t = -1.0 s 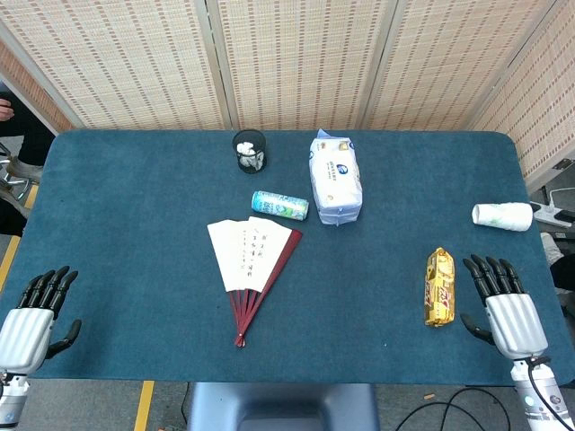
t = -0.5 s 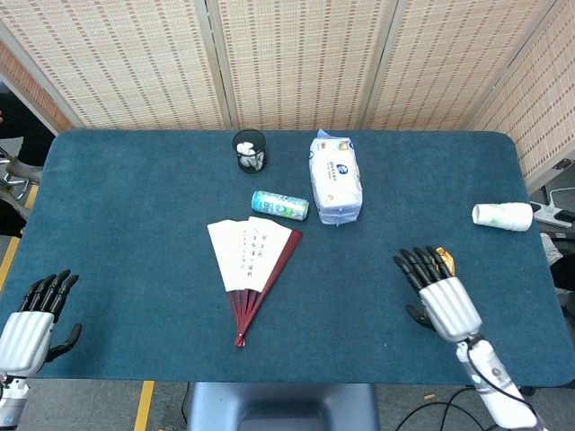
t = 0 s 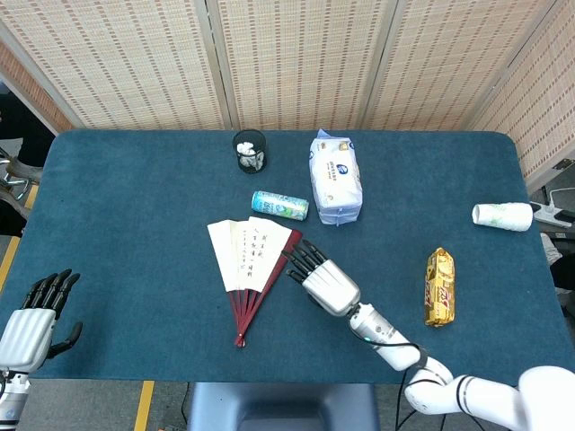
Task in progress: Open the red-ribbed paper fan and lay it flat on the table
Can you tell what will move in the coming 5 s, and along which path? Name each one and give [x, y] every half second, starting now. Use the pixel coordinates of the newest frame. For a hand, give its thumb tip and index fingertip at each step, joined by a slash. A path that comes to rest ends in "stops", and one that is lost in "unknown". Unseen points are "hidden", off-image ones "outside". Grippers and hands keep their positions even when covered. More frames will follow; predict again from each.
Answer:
red-ribbed paper fan: [252, 265] [252, 265] [252, 265] [248, 261] [243, 254] [237, 244] [227, 245] [219, 249] [216, 249] [212, 250] [210, 250]
left robot hand: [80, 323]/[79, 274] [78, 323]/[77, 274] [74, 321]/[72, 272] [68, 323]/[65, 274] [87, 321]/[84, 273] [133, 316]/[131, 269] [171, 290]/[165, 246] [182, 277]/[182, 252] [186, 273]/[182, 256] [193, 269]/[184, 245] [189, 264]/[189, 240]
right robot hand: [305, 293]/[287, 272] [271, 284]/[263, 274] [263, 279]/[254, 268] [256, 279]/[247, 268] [248, 269]/[239, 254] [240, 254]/[230, 232] [227, 249]/[218, 227] [218, 251]/[211, 229] [215, 252]/[208, 229] [209, 254]/[203, 230] [207, 255]/[201, 232]

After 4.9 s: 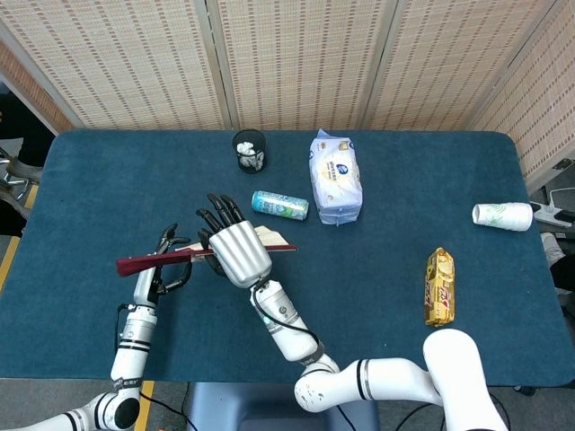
red-ribbed paper fan: [209, 251] [214, 249] [213, 248] [221, 235] [208, 233] [194, 242] [196, 254] [192, 264] [190, 265] [194, 264] [201, 266]
left robot hand: [190, 263]/[190, 240] [187, 266]/[187, 240] [181, 261]/[179, 244] [160, 257]/[157, 240] [134, 250]/[132, 236] [122, 258]/[121, 245] [127, 283]/[127, 268] [127, 300]/[129, 285] [128, 301]/[129, 285] [127, 301]/[123, 257] [112, 308]/[114, 262]
right robot hand: [206, 255]/[200, 233] [211, 253]/[205, 230] [213, 250]/[208, 226] [223, 239]/[218, 217] [239, 249]/[231, 227] [256, 272]/[245, 254] [262, 289]/[250, 276] [266, 295]/[247, 274] [278, 290]/[254, 258] [296, 287]/[272, 251] [300, 288]/[277, 251]

